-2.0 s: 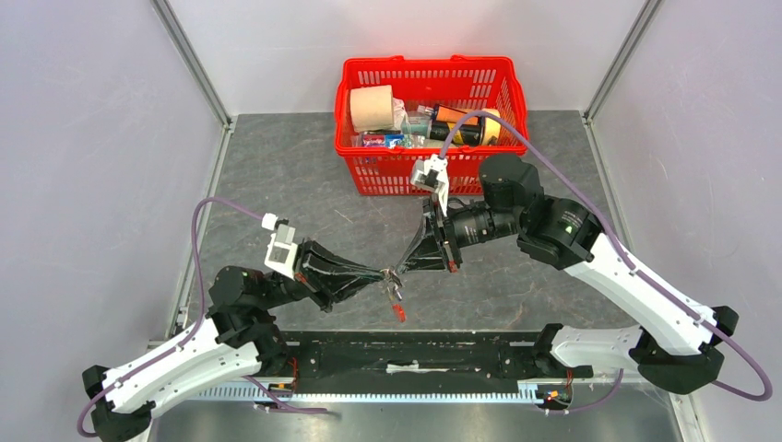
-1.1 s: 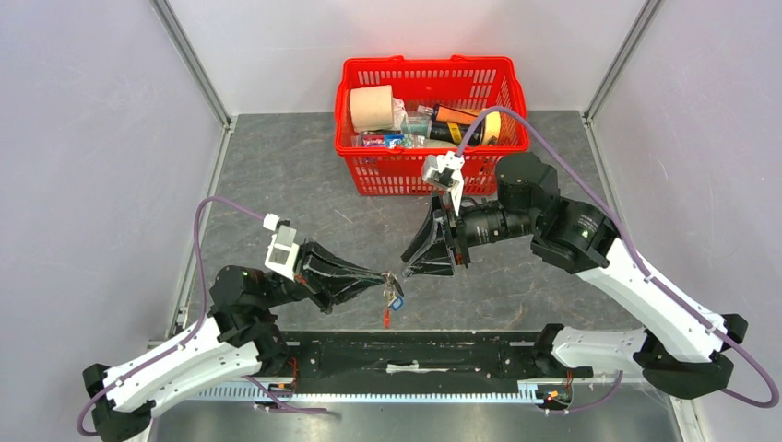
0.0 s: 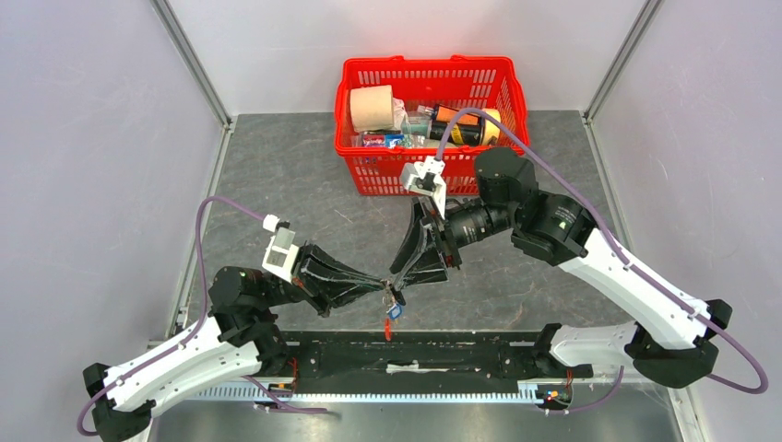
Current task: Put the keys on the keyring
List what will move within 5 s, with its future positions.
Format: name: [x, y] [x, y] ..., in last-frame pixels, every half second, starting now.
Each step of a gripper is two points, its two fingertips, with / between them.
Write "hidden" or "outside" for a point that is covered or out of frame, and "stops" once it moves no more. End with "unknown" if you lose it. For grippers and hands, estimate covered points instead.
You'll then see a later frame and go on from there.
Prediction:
robot's right gripper: [394, 284]/[391, 270] [390, 282]/[389, 278] [389, 282]/[389, 282] [393, 282]/[393, 282] [390, 280]/[390, 280] [389, 274]/[389, 274] [390, 273]/[390, 273] [387, 278]/[389, 270] [387, 283]/[387, 268] [384, 287]/[382, 272] [380, 282]/[380, 282]

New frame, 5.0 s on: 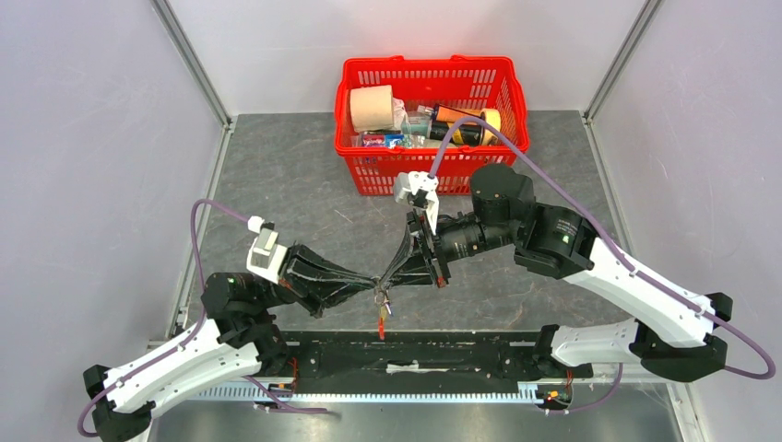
metal keyring: [379, 286] [387, 295] [400, 325] [400, 329] stops
key with red tag: [381, 320] [389, 328] [395, 354] [393, 357] stops
key with blue tag: [386, 304] [395, 312] [402, 342] [401, 345] stops
key with yellow tag: [384, 306] [390, 313] [399, 340] [398, 343] stops
robot's left gripper: [375, 280]/[375, 280] [379, 279]/[377, 289] [389, 289]/[387, 302] [390, 307]/[389, 318] [394, 312]/[393, 319] [393, 316]/[392, 319] [389, 315]/[388, 322] [391, 317]/[390, 322] stops
robot's right gripper: [380, 282]/[380, 282] [393, 293]/[393, 293] [403, 323]/[403, 323] [397, 325]/[397, 325] stops

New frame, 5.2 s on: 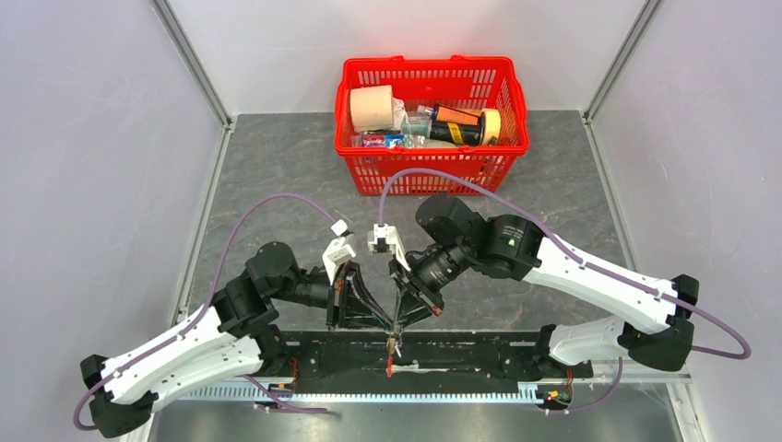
metal keyring: [396, 332] [394, 324] [387, 311] [384, 302] [385, 294] [386, 283] [384, 272] [381, 269] [381, 268] [380, 267] [377, 275]
key with red tag: [390, 359] [388, 351] [384, 343] [381, 337] [381, 329] [386, 317] [387, 306] [385, 303] [386, 303] [385, 303] [377, 310]
key with blue tag: [397, 348] [395, 340] [391, 329] [387, 323] [388, 316] [391, 303] [390, 290] [387, 287] [387, 287] [385, 286] [382, 296]
key with yellow tag: [393, 346] [391, 338] [386, 327] [384, 319] [385, 310] [386, 300] [385, 288] [383, 286] [382, 285] [380, 284] [376, 292]
robot's left gripper: [393, 323]/[393, 323] [390, 316]/[390, 316] [382, 304]/[382, 304] [381, 295]/[381, 295] [381, 291]/[381, 291] [383, 275]/[383, 275] [381, 266]/[381, 266] [378, 263]/[378, 263] [378, 263]/[378, 263] [375, 263]/[375, 263] [373, 268]/[373, 268]
robot's right gripper: [394, 329]/[394, 329] [393, 329]/[393, 317] [395, 310]/[396, 292] [395, 297]/[394, 282] [398, 294]/[397, 278] [391, 282]/[393, 266] [385, 269]/[388, 258] [386, 266]/[389, 258] [386, 262]/[387, 260] [386, 262]/[386, 262] [383, 272]/[383, 272]

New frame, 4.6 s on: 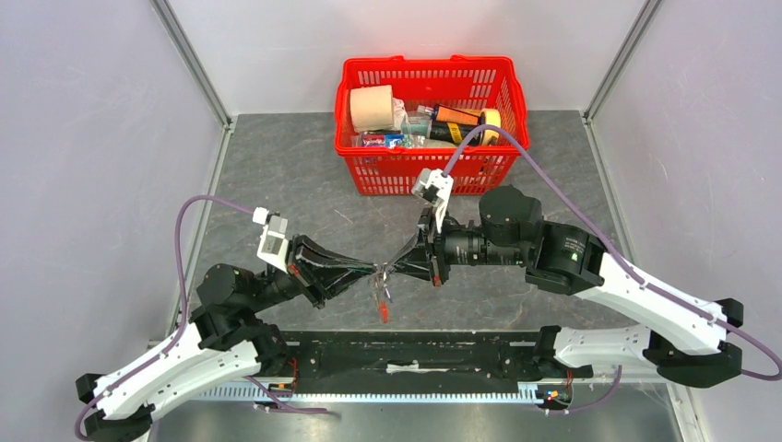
metal keyring: [380, 270] [376, 278] [369, 284] [362, 282] [362, 275] [364, 274] [363, 272] [364, 272] [362, 272] [362, 272] [381, 297]
key with red tag: [382, 305] [375, 312] [366, 321] [362, 320] [363, 313] [366, 313] [364, 311] [365, 311] [364, 311] [362, 312] [381, 332]
key with blue tag: [386, 289] [380, 299] [372, 308] [369, 301] [370, 300] [373, 297] [373, 293] [374, 295] [372, 295] [370, 297] [388, 317]
key with yellow tag: [379, 287] [374, 294] [374, 309] [366, 301] [365, 294] [374, 300] [369, 296] [371, 297] [371, 299] [367, 295] [385, 315]
robot's left gripper: [375, 265]/[375, 265] [372, 269]/[372, 269] [365, 278]/[365, 278] [358, 276]/[358, 276] [357, 269]/[357, 269] [361, 269]/[361, 269] [360, 268]/[360, 268] [361, 268]/[361, 268] [359, 267]/[359, 267] [359, 267]/[359, 267] [345, 273]/[343, 284]
robot's right gripper: [387, 264]/[387, 264] [381, 276]/[381, 276] [376, 289]/[376, 287] [390, 283]/[391, 270] [378, 278]/[379, 264] [373, 279]/[373, 265] [368, 277]/[368, 267] [366, 275]/[366, 269] [365, 273]/[365, 271] [365, 273]/[365, 273] [383, 293]/[383, 293]

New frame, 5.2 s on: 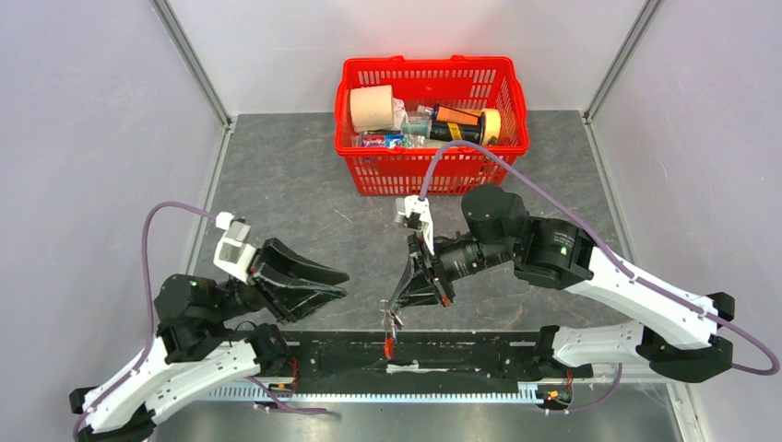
metal keyring: [389, 306] [393, 320] [387, 325] [385, 324] [385, 325] [386, 327] [387, 327] [384, 319] [381, 310] [380, 305] [379, 300]
key with red tag: [389, 339] [386, 350] [379, 356] [381, 353] [379, 353] [382, 354] [384, 354] [378, 349] [369, 346] [369, 341] [369, 337]
key with blue tag: [395, 325] [396, 338] [388, 346] [387, 345] [386, 342] [389, 344] [390, 344] [385, 338] [378, 333] [378, 328] [378, 322]
key with yellow tag: [392, 324] [391, 334] [391, 339] [392, 336] [388, 337] [389, 338] [388, 338] [382, 333] [375, 330] [374, 325] [373, 321]
robot's left gripper: [349, 275]/[347, 287] [384, 294]/[383, 307] [384, 308]/[381, 321] [383, 313]/[382, 320] [383, 318]/[382, 322] [383, 319]/[383, 321] [385, 321]/[385, 321] [381, 314]/[381, 314] [382, 302]/[382, 302] [380, 292]/[380, 292] [380, 291]/[380, 291]
robot's right gripper: [390, 305]/[390, 305] [394, 320]/[394, 320] [390, 323]/[390, 323] [385, 320]/[385, 320] [384, 319]/[384, 319] [384, 320]/[384, 320] [386, 324]/[386, 324] [396, 320]/[395, 307] [384, 307]/[385, 295] [383, 302]/[384, 294] [387, 294]/[389, 286]

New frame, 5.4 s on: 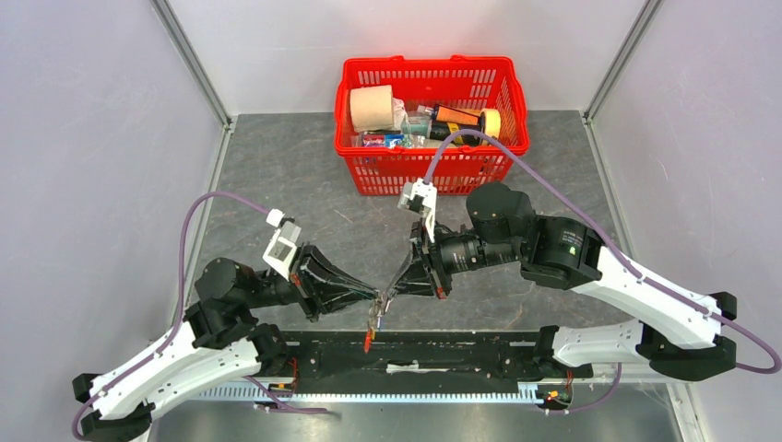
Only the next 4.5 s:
metal keyring: [379, 295] [376, 293] [371, 287] [370, 281] [370, 277] [370, 275] [370, 276] [372, 280] [381, 298] [397, 319]
key with red tag: [369, 333] [363, 330] [364, 324] [368, 319] [369, 316] [368, 315] [366, 313] [367, 316] [380, 331] [396, 352]
key with blue tag: [378, 317] [375, 316] [373, 311] [375, 305] [376, 300] [377, 298] [377, 295] [379, 299] [391, 313] [402, 336]
key with yellow tag: [373, 317] [369, 317] [384, 308] [385, 304] [381, 306] [379, 306] [373, 300] [375, 302] [386, 317] [400, 338]
robot's left gripper: [378, 291]/[378, 291] [374, 287]/[374, 287] [368, 281]/[368, 281] [368, 274]/[368, 274] [368, 270]/[368, 270] [369, 270]/[369, 270] [369, 270]/[369, 270] [368, 268]/[368, 268] [378, 280]/[376, 288] [390, 301]/[388, 309]
robot's right gripper: [387, 290]/[387, 290] [378, 296]/[378, 296] [384, 297]/[385, 289] [386, 288]/[386, 278] [379, 283]/[379, 272] [371, 281]/[372, 271] [370, 278]/[370, 272] [370, 275]/[370, 275] [384, 296]/[384, 296] [397, 317]/[397, 317]

